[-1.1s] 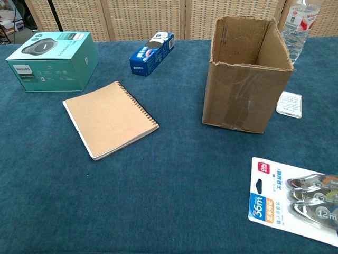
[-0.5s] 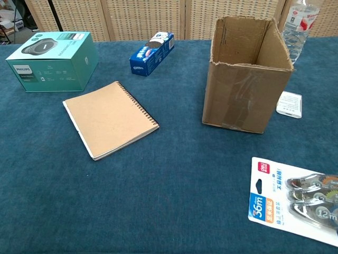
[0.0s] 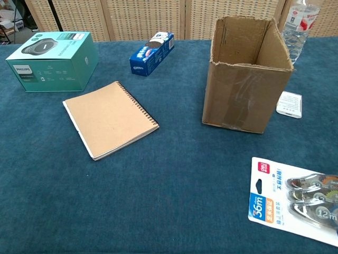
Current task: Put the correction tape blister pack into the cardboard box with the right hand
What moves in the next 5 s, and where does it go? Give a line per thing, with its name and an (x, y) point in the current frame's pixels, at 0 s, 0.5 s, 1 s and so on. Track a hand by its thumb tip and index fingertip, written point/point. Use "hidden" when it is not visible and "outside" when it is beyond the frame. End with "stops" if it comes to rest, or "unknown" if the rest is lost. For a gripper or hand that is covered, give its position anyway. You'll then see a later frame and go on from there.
correction tape blister pack: (305, 201) (305, 201) (305, 201) (295, 196) (337, 133) hidden hidden (319, 2) (285, 10) (276, 18) (269, 27)
black five-fingered robot hand: outside (337, 222)/(304, 156) (337, 234)/(274, 161) (327, 230)/(277, 176) outside outside outside outside (311, 20)/(271, 5) (305, 15)/(273, 3) (312, 8)/(283, 0)

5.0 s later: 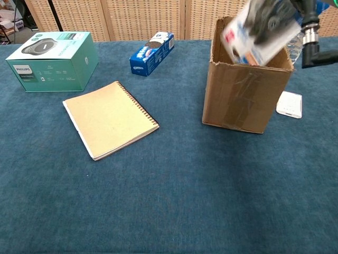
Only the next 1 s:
correction tape blister pack: (269, 27) (233, 69) (234, 71)
black five-fingered robot hand: (312, 8)/(283, 0) (330, 3)/(308, 4) outside

